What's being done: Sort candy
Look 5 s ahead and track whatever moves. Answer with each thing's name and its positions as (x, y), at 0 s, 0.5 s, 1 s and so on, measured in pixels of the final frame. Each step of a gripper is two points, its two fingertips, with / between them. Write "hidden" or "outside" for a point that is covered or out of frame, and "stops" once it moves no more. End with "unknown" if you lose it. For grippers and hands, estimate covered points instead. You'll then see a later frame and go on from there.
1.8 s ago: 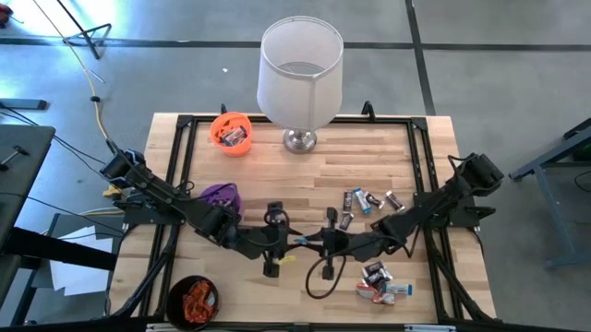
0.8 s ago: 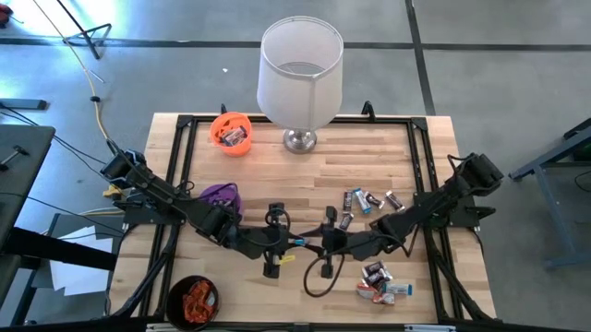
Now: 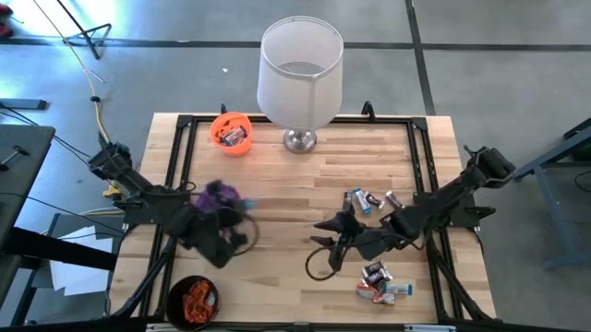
blue and silver candy bar: (248, 204) (202, 148) (187, 127) (192, 119) (206, 116) hidden hidden (235, 132) hidden (236, 133) (236, 133)
robot's left gripper: (252, 201)/(252, 202) (207, 145)/(207, 145) (186, 120)/(186, 121) (195, 118)/(195, 118) (209, 113)/(210, 114) (220, 118)/(221, 119) (225, 121)/(226, 123) (223, 122)/(226, 125) (250, 164)/(250, 167) (270, 202)/(269, 207) (279, 240)/(278, 245)
robot's right gripper: (310, 236)/(314, 226) (314, 228)/(317, 218) (316, 230)/(319, 220) (316, 228)/(319, 218) (316, 226)/(320, 216) (318, 226)/(322, 216) (321, 225)/(325, 215) (323, 226)/(327, 216) (338, 242)/(343, 234) (366, 223)/(373, 217) (364, 212)/(371, 206)

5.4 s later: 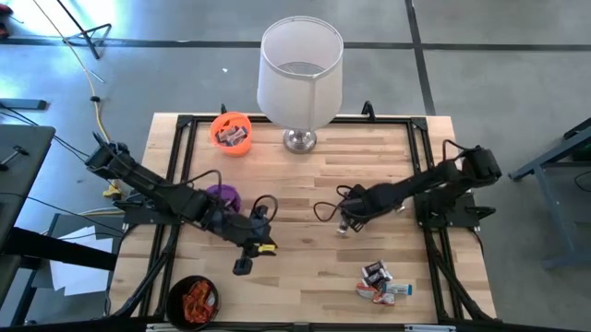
blue and silver candy bar: hidden hidden hidden hidden (343, 231) (335, 235) (326, 233) (319, 224) (311, 215) stops
robot's left gripper: (277, 248)/(276, 253) (277, 248)/(276, 254) (277, 248)/(276, 253) (278, 248)/(276, 253) (281, 236)/(280, 242) (287, 219)/(287, 225) (296, 223)/(295, 229) (300, 213)/(300, 219) (301, 213)/(301, 219) (303, 204)/(303, 210) (308, 211)/(308, 216)
robot's right gripper: (361, 212)/(368, 206) (355, 207)/(362, 201) (355, 205)/(356, 205) (365, 209)/(365, 209) (348, 236)/(348, 236) (332, 250)/(332, 250) (325, 239)/(325, 238) (315, 223)/(315, 223) (310, 218)/(310, 217) stops

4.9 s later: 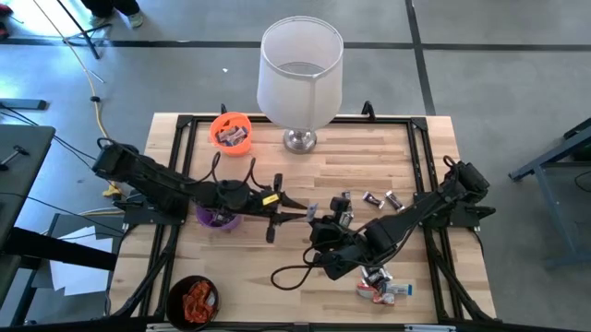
blue and silver candy bar: (311, 211) (314, 208) (314, 209) (314, 215) (314, 222) stops
robot's left gripper: (307, 211)/(307, 216) (309, 208)/(309, 214) (303, 193)/(303, 198) (299, 199)/(299, 204) (298, 205)/(298, 210) (297, 207)/(298, 212) (293, 210)/(293, 215) (294, 208)/(295, 212) (294, 208)/(295, 213) (294, 206)/(295, 215) (290, 205)/(292, 214)
robot's right gripper: (308, 216)/(308, 216) (312, 212)/(312, 212) (315, 214)/(315, 213) (316, 230)/(316, 228) (317, 236)/(317, 234) stops

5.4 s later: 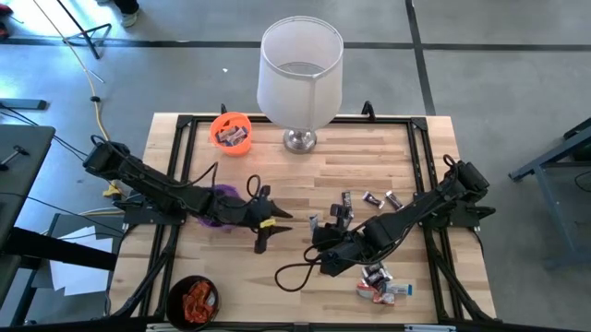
blue and silver candy bar: (314, 223) (314, 223) (313, 219) (312, 215) (305, 219) (305, 217) (304, 214) (304, 214) (280, 186) (220, 138) (223, 130)
robot's left gripper: (293, 218)/(292, 228) (294, 222)/(293, 232) (294, 222)/(293, 232) (294, 221)/(293, 231) (298, 211)/(298, 222) (303, 210)/(302, 220) (307, 212)/(306, 220) (307, 216)/(307, 217) (285, 186)/(285, 187) (214, 133)/(215, 134) (223, 125)/(224, 126)
robot's right gripper: (316, 236)/(317, 234) (316, 236)/(317, 234) (315, 234)/(315, 232) (312, 229)/(313, 227) (306, 228)/(306, 226) (305, 224)/(306, 222) (302, 221)/(302, 220) (304, 224)/(304, 222) (326, 222)/(329, 214) (340, 224)/(343, 216) (340, 223)/(343, 216)

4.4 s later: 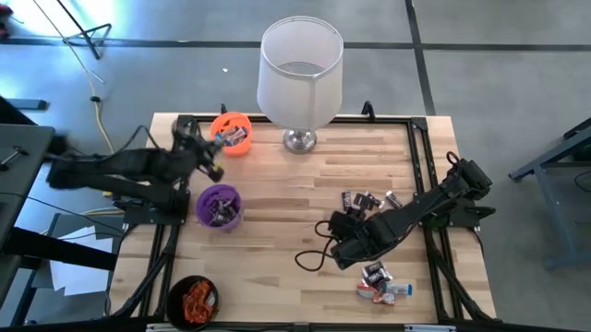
blue and silver candy bar: (219, 139) (222, 131) (226, 123) (229, 130) hidden (231, 134) stops
robot's left gripper: (222, 142)/(223, 143) (221, 124)/(222, 125) (227, 123)/(229, 124) (224, 122)/(228, 126) (249, 159)/(249, 163) (264, 176)/(265, 182) (265, 177)/(265, 184) (259, 185)/(259, 191) (257, 190)/(256, 197) (254, 193)/(253, 200) (254, 196)/(253, 202)
robot's right gripper: (340, 224)/(343, 217) (340, 223)/(343, 216) (340, 224)/(343, 217) (344, 230)/(347, 222) (349, 233)/(353, 225) (347, 238)/(353, 235) (342, 232)/(349, 230) (341, 226)/(349, 223) (340, 219)/(348, 217) stops

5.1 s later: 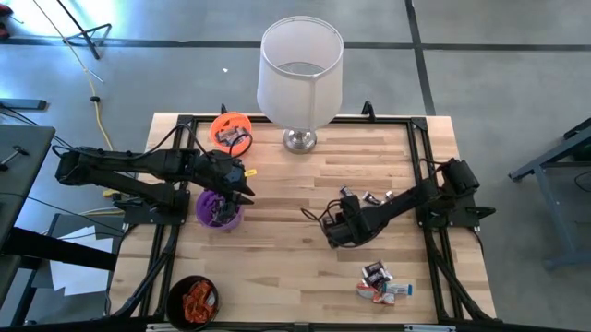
robot's left gripper: (254, 196)/(253, 202) (250, 194)/(249, 200) (222, 169)/(224, 175) (212, 166)/(214, 172) (211, 166)/(213, 173) (210, 166)/(212, 172) (207, 164)/(209, 170) (206, 160)/(209, 166) (208, 158)/(211, 163) stops
robot's right gripper: (343, 218)/(346, 218) (334, 226)/(336, 225) (292, 206)/(292, 205) (250, 190)/(250, 190) (224, 199)/(225, 198) (222, 205)/(225, 197) (298, 203)/(303, 195) (342, 205)/(345, 197) (354, 202)/(359, 197) (350, 198)/(356, 194) (346, 201)/(352, 198)

